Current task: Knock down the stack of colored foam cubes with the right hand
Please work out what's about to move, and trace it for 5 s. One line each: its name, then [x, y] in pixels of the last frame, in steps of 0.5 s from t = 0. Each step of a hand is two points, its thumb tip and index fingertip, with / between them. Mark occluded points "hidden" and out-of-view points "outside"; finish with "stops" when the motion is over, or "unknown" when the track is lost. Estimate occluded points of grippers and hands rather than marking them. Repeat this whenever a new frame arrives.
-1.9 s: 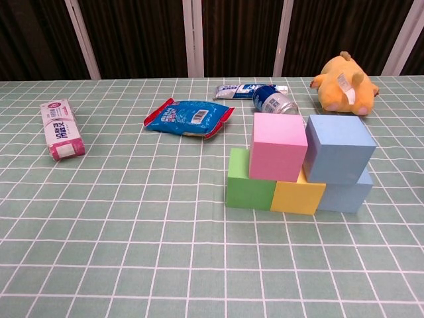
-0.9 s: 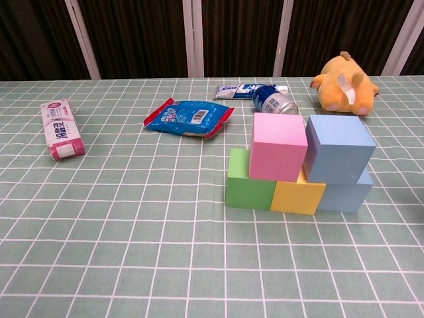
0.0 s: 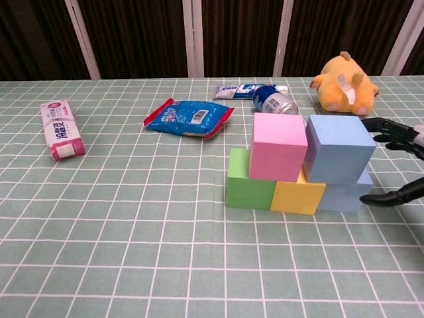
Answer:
blue foam cube: [339, 149] [339, 149] [336, 150] [329, 132] [328, 130] [334, 157] stops
blue foam cube: [341, 182] [341, 182] [340, 184] [357, 157] [387, 120] [423, 104] [423, 148] [423, 184] [423, 190] stops
five-fingered robot hand: [361, 199]/[358, 123] [342, 195]/[346, 128] [342, 198]/[345, 139] [357, 169]/[363, 118] [370, 144]/[379, 99] outside outside outside outside [378, 167]/[374, 87] [364, 212]/[357, 128]

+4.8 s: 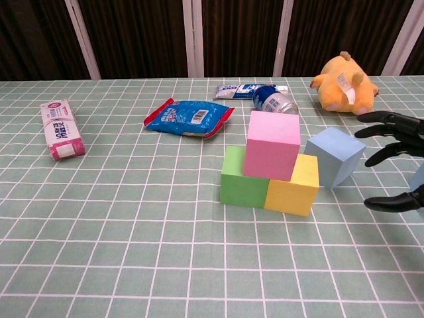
green foam cube: [246, 176] [246, 176] [246, 176] [237, 177] [232, 180] [232, 180] [227, 186] stops
yellow foam cube: [291, 184] [291, 184] [291, 184] [282, 174] [274, 170] [274, 167] [268, 170] [279, 174] [305, 155] [351, 119] [385, 107]
pink foam cube: [272, 145] [272, 145] [272, 145] [262, 141] [255, 140] [254, 138] [248, 144] [257, 142] [261, 135] [258, 123] [258, 123]
blue foam cube: [334, 157] [334, 157] [326, 152] [315, 145] [311, 136] [313, 129] [311, 129] [311, 129] [313, 129] stops
five-fingered robot hand: [365, 203]/[358, 118] [363, 226]/[356, 142] [331, 233]/[327, 153] [291, 207]/[295, 137] [270, 197]/[274, 134] [268, 180]/[268, 121] [255, 193]/[262, 136] [272, 193]/[274, 139] [299, 171]/[305, 123] [342, 134]/[355, 90] [373, 124]/[386, 79]

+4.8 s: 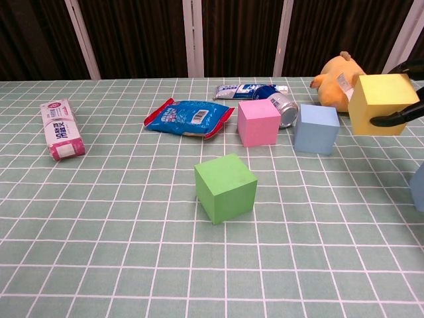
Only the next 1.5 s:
yellow foam cube: [382, 105] [389, 111] [385, 134] [384, 136]
five-fingered robot hand: [371, 121]/[384, 77] [377, 128]/[389, 83] [392, 137]/[399, 70] outside

